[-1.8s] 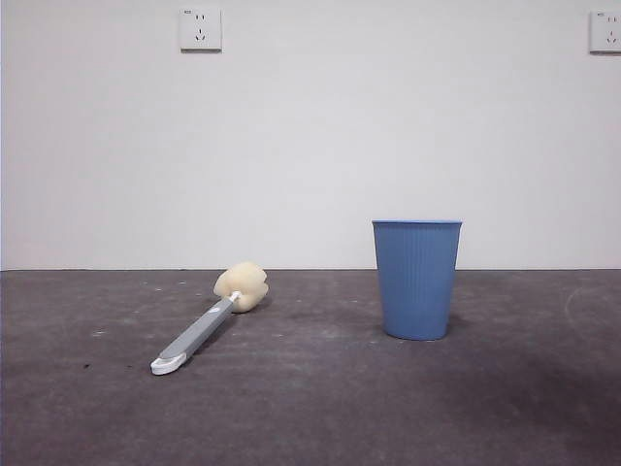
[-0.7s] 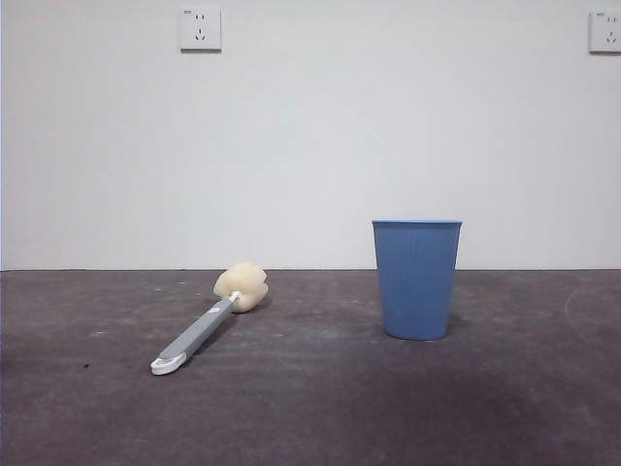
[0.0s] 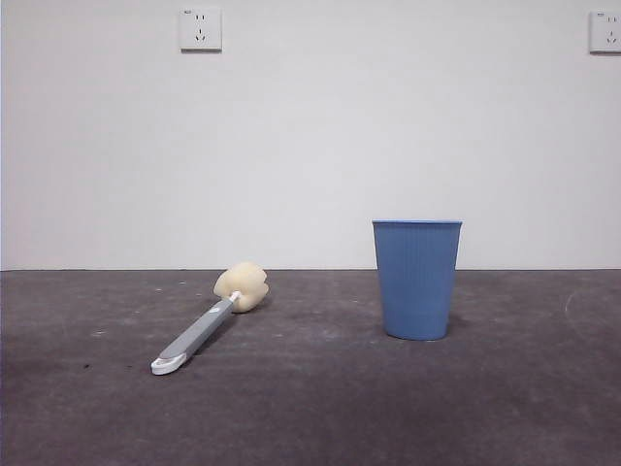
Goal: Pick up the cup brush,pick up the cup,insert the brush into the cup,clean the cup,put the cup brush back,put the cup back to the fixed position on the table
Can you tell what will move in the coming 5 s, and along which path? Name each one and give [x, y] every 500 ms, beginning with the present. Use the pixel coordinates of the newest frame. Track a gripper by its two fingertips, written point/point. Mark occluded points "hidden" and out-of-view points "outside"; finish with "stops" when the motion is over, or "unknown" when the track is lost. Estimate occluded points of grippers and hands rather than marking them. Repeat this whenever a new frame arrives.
cup brush with sponge head and grey handle: [213, 317] [213, 317] [213, 317] [213, 317] [213, 317] [224, 316] [230, 250] [186, 84] [153, 58] [144, 55] [144, 55]
left gripper: outside outside outside [105, 238]/[193, 225] [144, 328]/[233, 333] [163, 345]/[211, 352] [170, 274]/[190, 281] [109, 99]/[129, 106] [63, 72]/[80, 74] [49, 70]/[65, 70] [49, 71]/[64, 71]
right gripper: outside outside outside outside outside outside outside [478, 98]/[556, 159] [415, 221]/[497, 246] [378, 260]/[452, 273] [374, 268]/[437, 277]

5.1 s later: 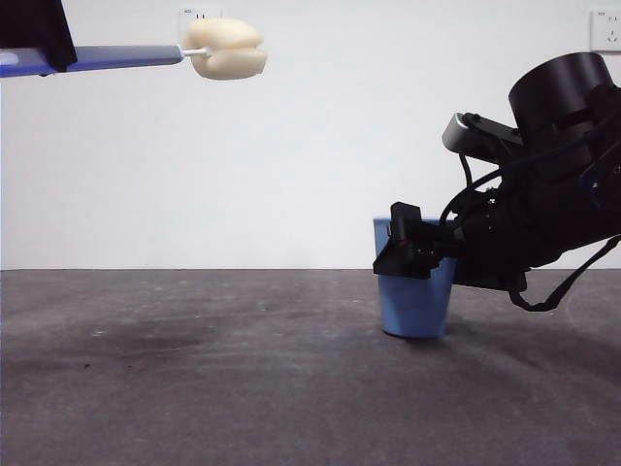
cup brush with sponge head and grey handle: [144, 55] [145, 62] [177, 110] [235, 191] [282, 204] [313, 233] [289, 248] [289, 235] [307, 231] [283, 236] [240, 241]
blue ribbed plastic cup: [415, 276] [414, 232] [475, 235] [506, 225] [496, 225] [471, 247] [495, 249] [496, 245] [459, 246] [484, 230] [564, 174]
left gripper: [49, 71]/[64, 71] [29, 76]/[45, 78] [3, 119]/[14, 123] [18, 189]/[27, 194] [90, 208]/[97, 216] [177, 228]/[183, 236] [113, 244]/[117, 252] [120, 233]/[124, 240] [176, 223]/[181, 230] [142, 234]/[147, 241] [96, 238]/[106, 244]
right gripper: [375, 269]/[436, 278] [374, 228]/[436, 237] [440, 253]/[497, 233] [499, 278]/[527, 250] [499, 285]/[515, 254] [486, 313]/[493, 272] [512, 310]/[518, 271] [514, 305]/[520, 268] [476, 314]/[482, 271] [496, 292]/[505, 254] [555, 217]/[587, 194]

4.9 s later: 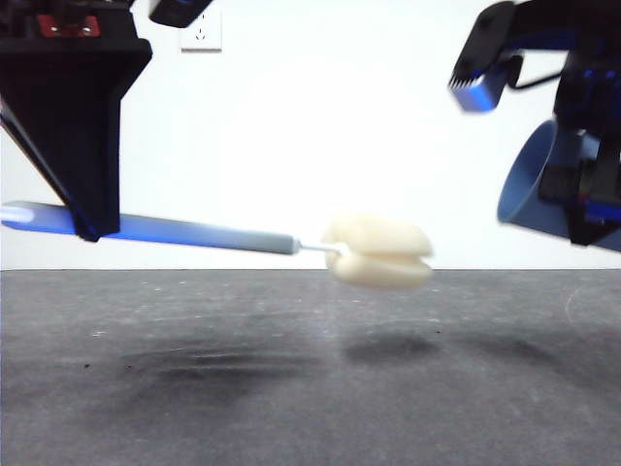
cup brush with sponge head and grey handle: [247, 240] [213, 244] [202, 276] [207, 319] stops
blue ribbed plastic cup: [577, 190] [514, 108] [487, 72] [486, 76] [417, 179] [421, 236] [424, 272] [425, 275] [425, 279] stops
left gripper: [87, 234]/[95, 240] [128, 254]/[147, 262] [155, 298]/[180, 306] [163, 347]/[215, 354] [161, 253]/[232, 236] [118, 162]/[188, 132] [88, 107]/[156, 70] [78, 114]/[147, 78] [70, 118]/[139, 85] [63, 125]/[125, 88] [65, 116]/[94, 102]
right gripper: [574, 243]/[598, 214] [478, 117]/[544, 119] [435, 63]/[522, 78] [434, 69]/[522, 84] [375, 180]/[446, 186] [382, 236]/[447, 240] [387, 273]/[448, 275] [391, 297]/[460, 298] [411, 312]/[495, 313] [456, 184]/[552, 229] [518, 72]/[563, 106]

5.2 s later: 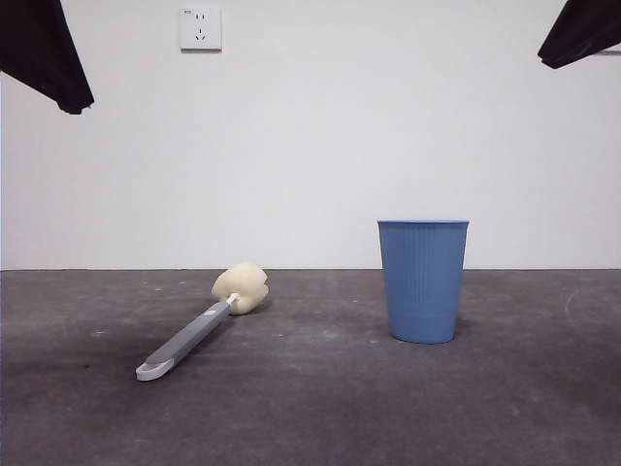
left gripper: [68, 108]/[82, 110] [72, 85]/[87, 88] outside outside outside outside outside outside outside outside outside

